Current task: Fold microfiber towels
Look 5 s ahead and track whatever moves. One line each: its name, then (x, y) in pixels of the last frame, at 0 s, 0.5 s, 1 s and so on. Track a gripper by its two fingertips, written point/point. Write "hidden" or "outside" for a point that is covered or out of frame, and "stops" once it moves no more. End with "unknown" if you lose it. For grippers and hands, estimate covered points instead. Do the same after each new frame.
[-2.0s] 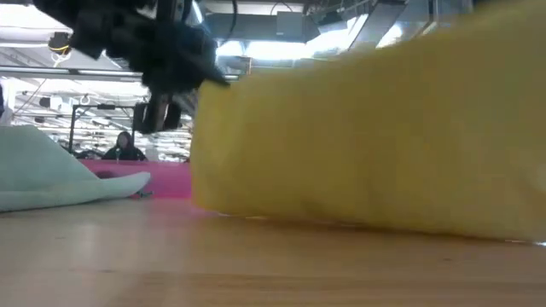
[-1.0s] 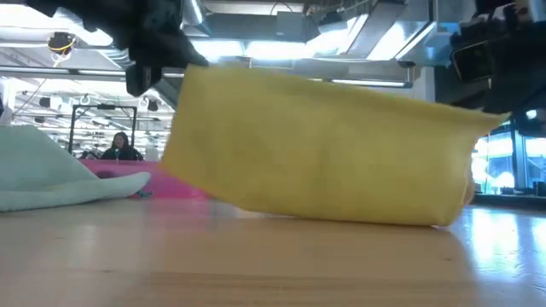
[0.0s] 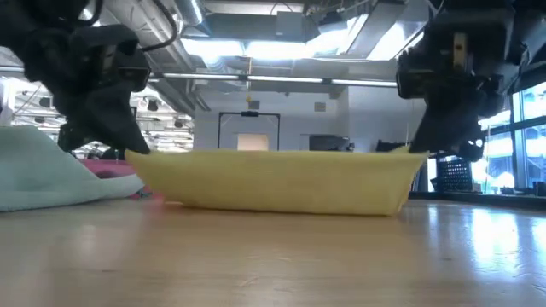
yellow microfiber towel: (277, 181) (270, 167) (257, 149) (229, 207) (195, 209) (189, 207) (188, 202) (193, 200) (229, 202) (264, 204) (300, 206)
robot's left gripper: (146, 155)/(146, 155) (179, 132)/(179, 132) (164, 115)/(164, 115) (52, 198)/(52, 196) outside outside (48, 126)/(49, 117) (89, 112)/(89, 111) (45, 120)/(43, 99) (11, 145)/(5, 116) (76, 170)/(76, 152)
robot's right gripper: (410, 154)/(410, 156) (358, 123)/(358, 124) (374, 122)/(374, 123) (443, 163)/(443, 175) (427, 160)/(430, 185) (379, 147)/(380, 163) (303, 131)/(300, 136) (285, 183)/(285, 184) (281, 206)/(281, 206) (324, 224)/(324, 225) (386, 222)/(386, 222)

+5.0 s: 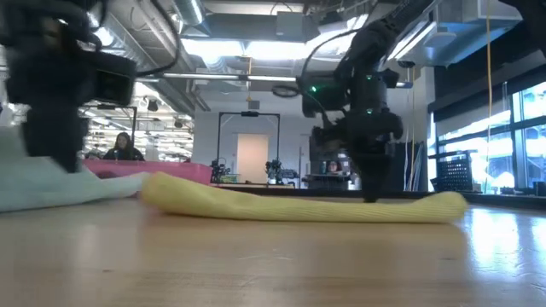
yellow microfiber towel: (300, 206) (324, 206) (329, 206) (329, 206) (329, 206) (328, 206) stops
robot's left gripper: (76, 170)/(76, 152) (196, 146)/(198, 138) (236, 148)/(236, 138) (249, 186)/(246, 178) (244, 201)/(239, 192) (259, 187)/(253, 180) (251, 203)/(245, 196) (250, 204)/(245, 197) (254, 195)/(251, 189) (246, 193)/(242, 188) (241, 204)/(237, 198)
robot's right gripper: (386, 222)/(386, 222) (369, 180)/(369, 181) (400, 164)/(401, 168) (444, 139)/(445, 148) (473, 126)/(478, 138) (468, 117)/(472, 130) (470, 111)/(473, 126) (457, 116)/(460, 128) (450, 118)/(454, 130) stops

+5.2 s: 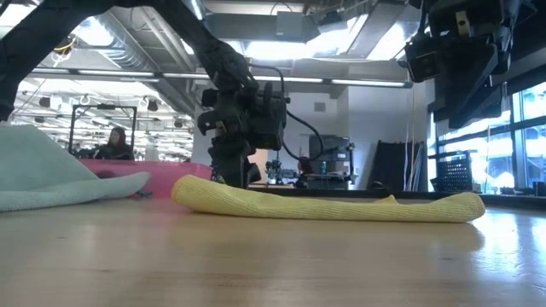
yellow microfiber towel: (324, 206) (321, 206) (317, 206) (306, 205) (283, 201) (260, 195) (232, 184) (219, 180) (205, 180) (206, 188) (207, 197)
robot's left gripper: (240, 204)/(236, 197) (236, 197)/(234, 193) (229, 194)/(229, 194) (215, 189)/(215, 189) (218, 153)/(218, 153) (192, 148)/(192, 148) (188, 120)/(188, 120) (181, 115)/(181, 115) (166, 118)/(166, 118) (121, 176)/(121, 176) (142, 183)/(142, 183)
robot's right gripper: (450, 116)/(454, 128) (445, 118)/(449, 130) (444, 118)/(447, 129) (438, 120)/(441, 131) (416, 142)/(419, 151) (441, 192)/(445, 198) (422, 191)/(427, 199) (417, 189)/(423, 197) (403, 188)/(409, 196) (404, 185)/(410, 195) (337, 126)/(341, 138)

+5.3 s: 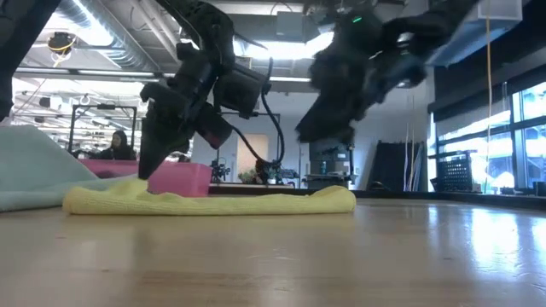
yellow microfiber towel: (208, 202) (218, 202) (229, 203) (254, 203) (288, 204) (322, 205) (336, 206) stops
robot's left gripper: (140, 177)/(140, 177) (137, 176)/(137, 176) (145, 180)/(141, 177) (200, 164)/(202, 157) (200, 206)/(201, 204) (197, 203)/(197, 201) (197, 157)/(198, 153) (229, 33)/(236, 20) outside outside outside
robot's right gripper: (294, 139)/(295, 147) (295, 209)/(298, 213) (310, 216)/(312, 220) (336, 220)/(342, 224) (388, 220)/(391, 222) (388, 208)/(390, 211) (365, 139)/(368, 147) (301, 27)/(296, 51) (231, 52)/(243, 75) (184, 124)/(205, 128) (204, 198)/(223, 191)

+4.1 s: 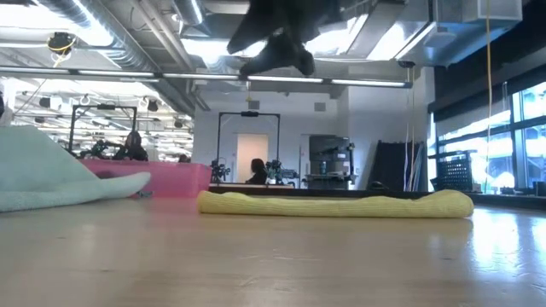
yellow microfiber towel: (336, 206) (336, 206) (336, 206) (336, 206) (336, 206) (329, 205) (289, 199) (239, 186) (218, 169) (218, 165) (224, 169)
robot's left gripper: outside outside outside outside outside outside outside outside outside outside (104, 34)/(80, 6)
robot's right gripper: (226, 59)/(240, 77) (183, 140)/(205, 141) (204, 198)/(222, 191) (200, 212)/(220, 204) (200, 216)/(219, 209) (206, 213)/(209, 212) (160, 154)/(161, 154) (148, 131)/(149, 132) (149, 84)/(150, 85) (171, 79)/(172, 80) (198, 94)/(199, 95)

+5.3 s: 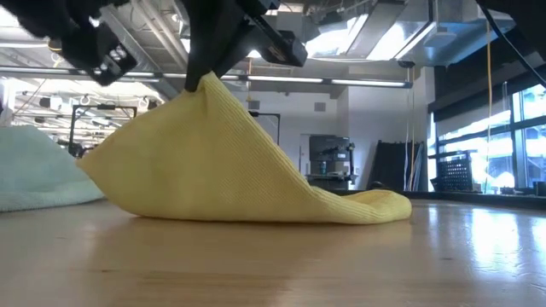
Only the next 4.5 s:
yellow microfiber towel: (224, 169) (221, 167) (221, 167) (230, 162) (245, 153) (255, 143) (284, 150) (315, 170) (333, 149) (326, 168)
robot's left gripper: (95, 65)/(68, 39) (101, 138)/(71, 125) (105, 176)/(75, 166) (108, 178)/(89, 172) (137, 103)/(137, 103) (131, 99)/(131, 99) (195, 82)/(195, 82) (232, 137)/(232, 137) (247, 131)/(247, 131) (250, 132)/(250, 132)
robot's right gripper: (195, 93)/(196, 94) (188, 90)/(189, 90) (188, 90)/(189, 91) (193, 86)/(195, 87) (213, 65)/(215, 66) (253, 43)/(254, 45) (327, 64)/(328, 65) (359, 98)/(360, 98) (330, 63)/(331, 63) (357, 103)/(357, 103)

